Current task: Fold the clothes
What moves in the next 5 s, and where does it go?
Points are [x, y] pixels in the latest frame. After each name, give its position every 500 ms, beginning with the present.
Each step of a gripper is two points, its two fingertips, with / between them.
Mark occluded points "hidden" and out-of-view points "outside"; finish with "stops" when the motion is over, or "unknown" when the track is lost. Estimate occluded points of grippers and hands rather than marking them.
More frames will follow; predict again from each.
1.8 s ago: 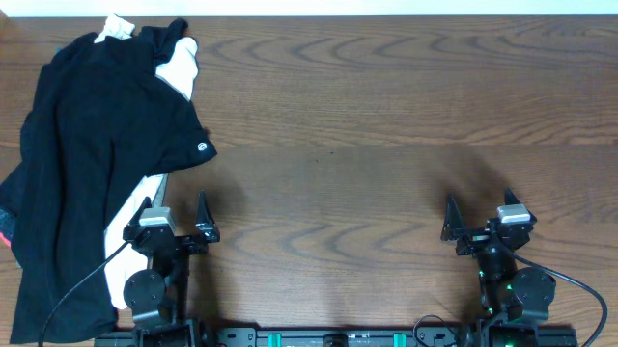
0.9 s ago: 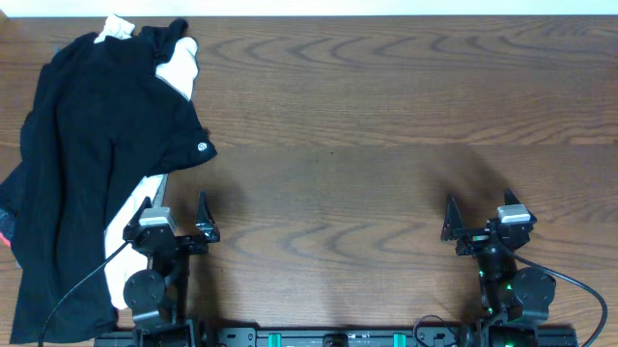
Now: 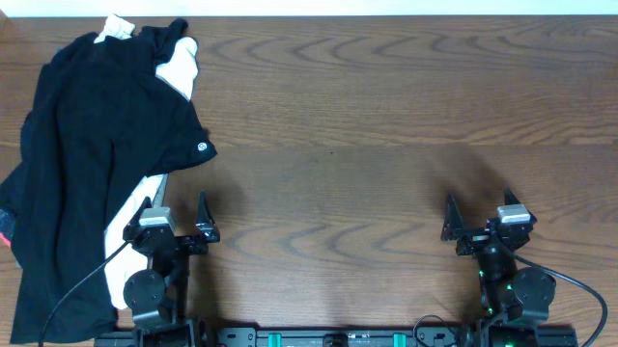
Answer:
robot's left gripper: [151, 197]/[202, 192] [152, 197]/[203, 192] [152, 197]/[203, 192] [152, 197]/[203, 192] [159, 199]/[209, 195] [159, 172]/[208, 170] [153, 139]/[202, 132] [143, 86]/[193, 85] [88, 61]/[139, 55] [80, 83]/[123, 73] [102, 88]/[110, 86]
robot's right gripper: [449, 195]/[502, 190] [449, 195]/[502, 190] [449, 195]/[502, 190] [450, 190]/[505, 180] [442, 190]/[495, 178] [439, 141]/[488, 126] [440, 94]/[487, 79] [440, 70]/[488, 54] [426, 85]/[466, 76] [416, 103]/[457, 95] [411, 98]/[449, 91]

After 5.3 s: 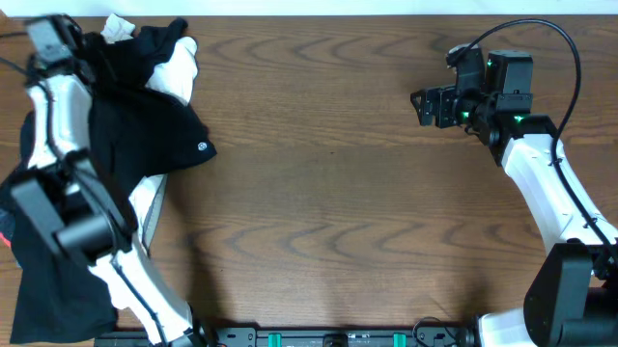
black shirt with white logo: [97, 177] [120, 151] [218, 130] [299, 138] [329, 142] [335, 143] stops
robot's left gripper: [88, 71]/[90, 71] [76, 47]/[78, 45] [250, 24]/[252, 24] [351, 49]/[353, 50] [420, 67]/[422, 68] [363, 52]/[406, 68] [214, 106]/[268, 99] [210, 174]/[255, 157] [211, 222]/[251, 200] [228, 238]/[254, 221] [240, 235]/[258, 223]
robot's right gripper: [412, 96]/[450, 89] [411, 92]/[453, 84] [443, 87]/[491, 79] [490, 94]/[544, 93] [513, 95]/[566, 101] [514, 101]/[566, 110] [412, 136]/[454, 134] [369, 167]/[399, 152] [374, 174]/[400, 158] [375, 183]/[402, 169] [374, 186]/[404, 172]

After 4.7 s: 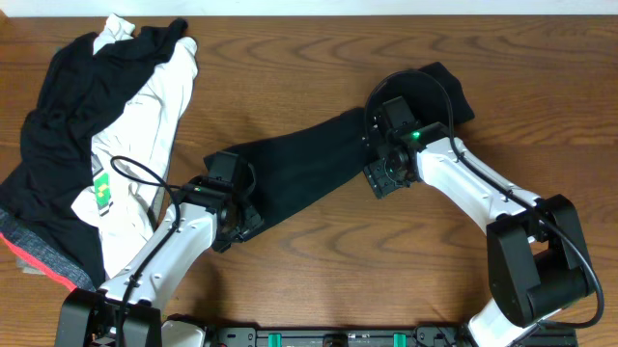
black shirt with white logo: [338, 147] [338, 147] [338, 147] [338, 145] [337, 142] [338, 135] [350, 113] [372, 126] [393, 139] [386, 157] [377, 156]
robot's left gripper: [232, 234]/[255, 219] [246, 234]/[259, 226] [254, 222]/[255, 222] [242, 217]/[243, 216] [239, 215]/[240, 215] [219, 155]/[219, 154] [191, 78]/[192, 78] [193, 70]/[194, 70] [229, 102]/[230, 102] [232, 120]/[233, 120] [244, 131]/[245, 131]
robot's right gripper: [375, 185]/[403, 172] [373, 186]/[403, 173] [374, 186]/[401, 174] [376, 187]/[400, 176] [388, 181]/[391, 180] [455, 98]/[455, 98] [541, 60]/[541, 60] [597, 50]/[597, 50] [582, 82]/[582, 82] [546, 98]/[546, 98] [487, 83]/[487, 83]

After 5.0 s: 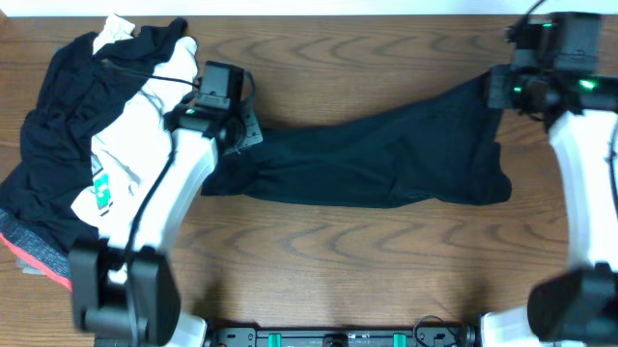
robot's left gripper: [244, 131]/[245, 131] [222, 143]/[264, 138] [247, 148]/[281, 151] [255, 166]/[279, 169] [262, 165]/[276, 167] [263, 162]/[275, 163] [263, 159]/[274, 160] stops
robot's right gripper: [487, 83]/[487, 83] [460, 94]/[460, 94] [459, 94]/[459, 94] [459, 95]/[459, 95] [459, 95]/[459, 95] [459, 95]/[459, 95] [459, 95]/[459, 95] [459, 96]/[459, 96] [460, 96]/[460, 96] [462, 96]/[462, 96] [466, 96]/[466, 96]

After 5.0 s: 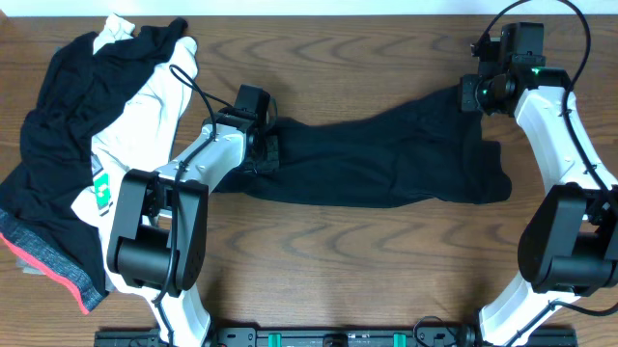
black shirt with white logo: [373, 156] [373, 156] [358, 133] [368, 139] [379, 142] [352, 56] [362, 12] [357, 57] [353, 84] [355, 105] [356, 119]
robot's left gripper: [260, 162]/[270, 161] [266, 158]/[267, 158] [208, 67]/[209, 67] [157, 87]/[159, 87] [184, 24]/[185, 24] outside outside [236, 88]/[237, 88] [233, 134]/[234, 134] [216, 156]/[217, 156] [215, 189]/[217, 188]
robot's right gripper: [466, 96]/[466, 96] [466, 96]/[466, 96] [512, 63]/[512, 63] [595, 83]/[595, 83] [575, 23]/[575, 23] outside outside [500, 65]/[500, 65] [490, 123]/[490, 123] [513, 163]/[513, 163] [497, 200]/[497, 200]

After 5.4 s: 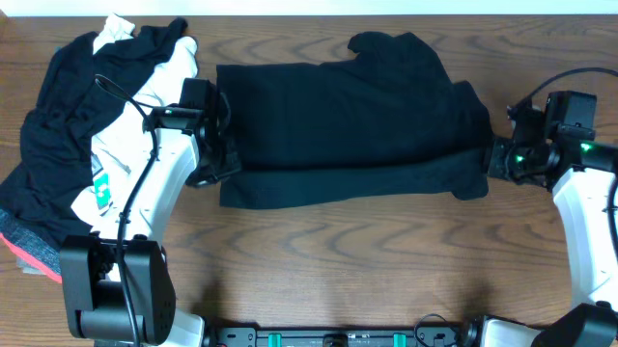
robot's left gripper: [224, 168]/[225, 168] [225, 140]/[226, 140] [212, 143]/[234, 136] [197, 129]/[241, 119] [187, 53]/[233, 46] [199, 31]/[242, 28] [213, 60]/[245, 59] [217, 64]/[245, 63] [230, 69]/[231, 69] [226, 76]/[227, 76] [222, 64]/[223, 64]
robot's right gripper: [484, 155]/[484, 155] [463, 140]/[463, 140] [449, 137]/[466, 139] [446, 103]/[489, 107] [437, 41]/[483, 34] [405, 25]/[445, 15] [389, 35]/[428, 22] [390, 39]/[429, 27] [393, 36]/[426, 25] [402, 10]/[430, 2] [396, 24]/[428, 18]

